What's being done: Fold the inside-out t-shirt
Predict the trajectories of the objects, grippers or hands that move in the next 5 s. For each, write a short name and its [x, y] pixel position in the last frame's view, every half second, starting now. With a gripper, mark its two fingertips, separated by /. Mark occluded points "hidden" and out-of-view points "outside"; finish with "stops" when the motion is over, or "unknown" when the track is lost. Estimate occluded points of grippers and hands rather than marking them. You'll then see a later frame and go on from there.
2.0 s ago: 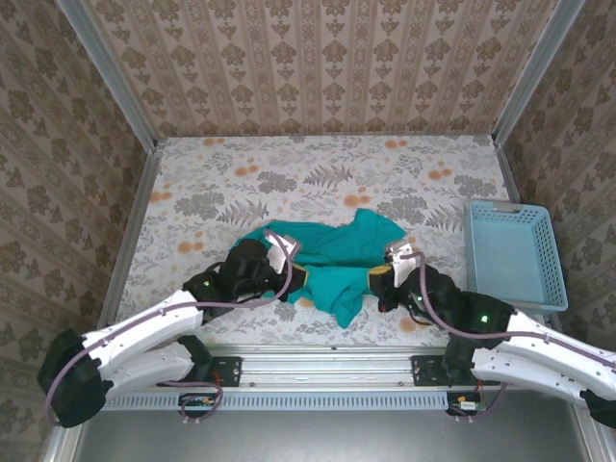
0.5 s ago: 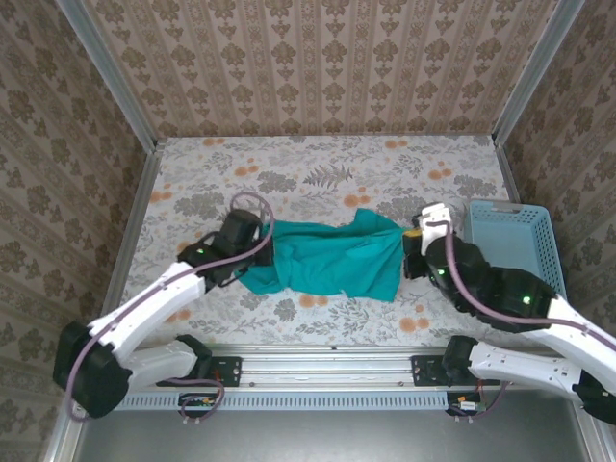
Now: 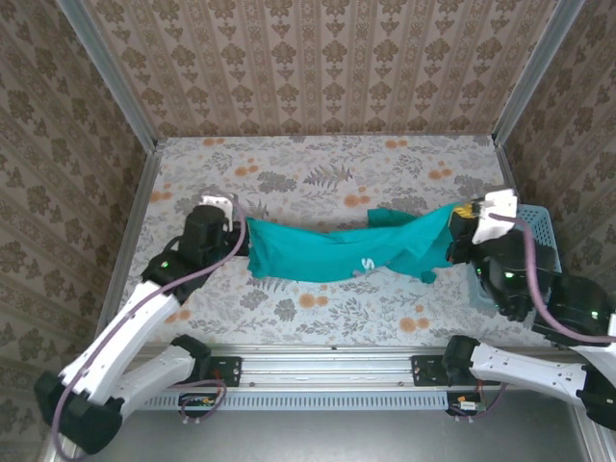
teal t-shirt: [354, 246] [353, 258] [353, 258] [351, 259] [351, 259] [351, 260] [351, 261] [354, 257] [365, 236] [376, 215] [360, 224]
robot's left gripper: [243, 224]/[243, 224] [231, 260]/[247, 256] [242, 264]/[255, 260] [241, 282]/[244, 280] [241, 292]/[251, 288] [246, 298]/[256, 293] [244, 293]/[255, 285] [248, 293]/[253, 289] [244, 286]/[244, 285] [184, 158]/[184, 158] [211, 177]/[212, 177]
robot's right gripper: [457, 206]/[458, 206] [438, 221]/[439, 221] [431, 227]/[432, 227] [437, 225]/[438, 225] [435, 225]/[436, 225] [433, 228]/[434, 228] [434, 230]/[435, 230] [434, 231]/[435, 231] [438, 229]/[439, 229] [520, 167]/[522, 167] [459, 159]/[460, 159]

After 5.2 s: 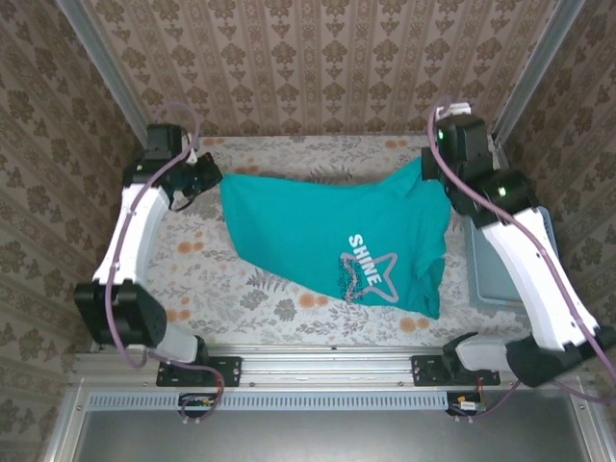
teal t-shirt: [346, 236] [316, 113] [312, 166] [326, 226] [326, 210] [310, 121] [315, 124] [324, 209] [329, 231] [331, 238] [331, 239]
robot's left gripper: [218, 176]/[218, 176] [170, 63]/[170, 63] [213, 193]/[213, 193] [229, 292]/[230, 292] [218, 231]/[218, 231] [174, 53]/[174, 53] [184, 129]/[184, 129] [215, 245]/[215, 245] [214, 288]/[215, 288] [214, 298]/[214, 298] [220, 281]/[220, 281]
robot's right gripper: [444, 146]/[445, 146] [470, 40]/[471, 40] [411, 172]/[412, 172] [426, 278]/[426, 278] [427, 227]/[428, 228] [448, 33]/[449, 33] [429, 127]/[430, 127] [428, 256]/[429, 256] [444, 291]/[444, 292] [449, 294]/[449, 295] [443, 279]/[444, 279]

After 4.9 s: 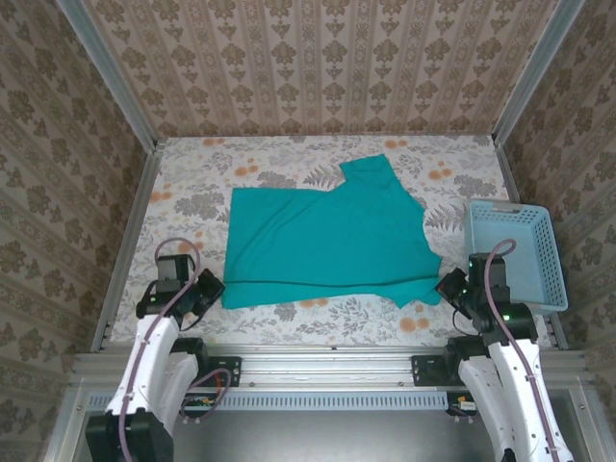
robot's left gripper: [220, 287]/[221, 287] [220, 275]/[221, 275] [218, 260]/[218, 260] [224, 250]/[224, 250] [221, 250]/[225, 247] [215, 259]/[235, 248] [237, 268]/[255, 260] [228, 267]/[246, 255] [226, 270]/[247, 259] [225, 272]/[246, 261] [225, 275]/[246, 264]
robot's right gripper: [444, 282]/[445, 282] [441, 274]/[442, 274] [440, 257]/[441, 257] [430, 232]/[431, 232] [422, 218]/[426, 219] [420, 230]/[442, 237] [406, 257]/[423, 266] [416, 253]/[435, 267] [389, 246]/[412, 252] [369, 257]/[389, 260] [360, 233]/[372, 236]

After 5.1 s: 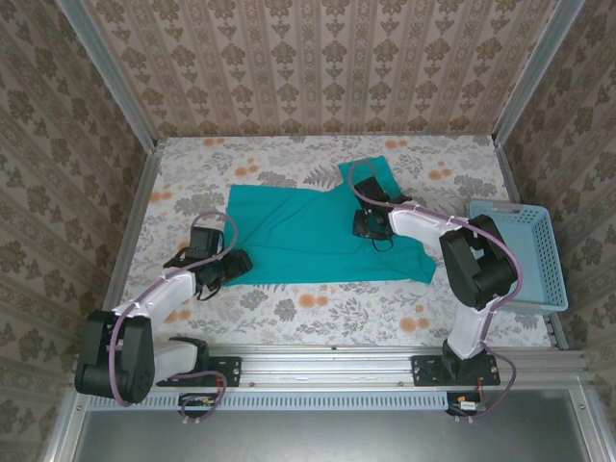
teal t-shirt: [328, 230] [328, 230] [328, 230] [326, 227] [326, 227] [327, 230] [329, 232] [329, 235] [329, 245] [331, 261] [333, 266]
robot's left gripper: [225, 276]/[246, 264] [224, 275]/[245, 263] [223, 275]/[244, 264] [220, 277]/[242, 265] [233, 256]/[256, 247] [228, 267]/[249, 255] [226, 246]/[251, 234] [250, 250]/[275, 239] [247, 265]/[272, 255] [246, 285]/[272, 276] [230, 232]/[258, 221]
robot's right gripper: [361, 228]/[372, 230] [373, 225]/[382, 225] [361, 239]/[369, 240] [365, 218]/[379, 220] [381, 241]/[400, 246] [391, 241]/[412, 255] [383, 219]/[407, 230] [352, 232]/[377, 239] [358, 256]/[383, 264] [369, 282]/[395, 290] [371, 233]/[398, 240]

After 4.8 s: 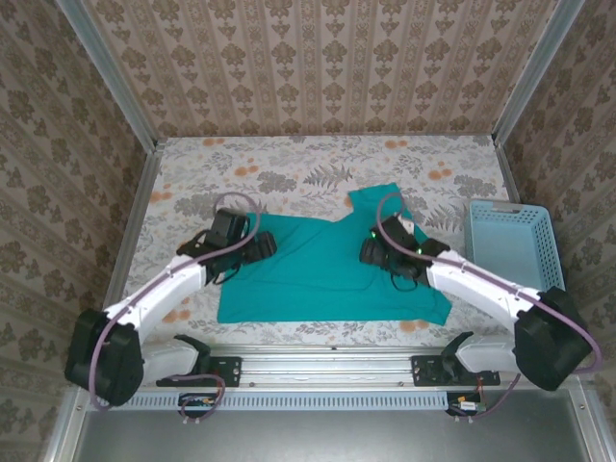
robot's left gripper: [241, 254]/[269, 245] [220, 220]/[244, 210] [232, 215]/[248, 210] [240, 215]/[242, 215] [238, 220]/[238, 220] [240, 223]/[240, 223] [238, 224]/[239, 224] [234, 223]/[235, 223] [226, 214]/[227, 214] [222, 217]/[222, 216] [221, 224]/[221, 224]
robot's right gripper: [369, 252]/[397, 259] [373, 240]/[400, 247] [382, 266]/[410, 271] [382, 263]/[410, 269] [385, 202]/[411, 209] [385, 185]/[403, 189] [386, 185]/[397, 187] [389, 184]/[390, 184] [393, 167]/[394, 167] [397, 179]/[398, 179] [404, 205]/[404, 205]

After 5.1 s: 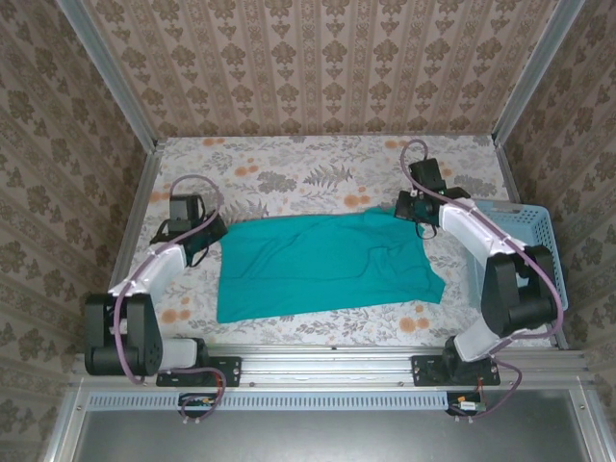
teal t-shirt: [328, 263] [328, 270] [329, 274] [331, 276] [332, 278] stops
robot's left gripper: [220, 225]/[220, 225] [218, 235]/[218, 234] [217, 255]/[218, 255] [211, 271]/[211, 271] [211, 278]/[211, 278] [200, 279]/[212, 267] [229, 266]/[244, 258] [221, 278]/[237, 268] [215, 268]/[232, 257] [225, 266]/[242, 256] [224, 268]/[241, 258]
robot's right gripper: [406, 209]/[406, 209] [411, 223]/[412, 223] [417, 234]/[418, 234] [424, 249]/[425, 249] [426, 265]/[427, 265] [420, 256]/[435, 263] [364, 247]/[381, 248] [375, 275]/[382, 274] [376, 261]/[388, 261] [370, 273]/[377, 272] [372, 290]/[381, 289]

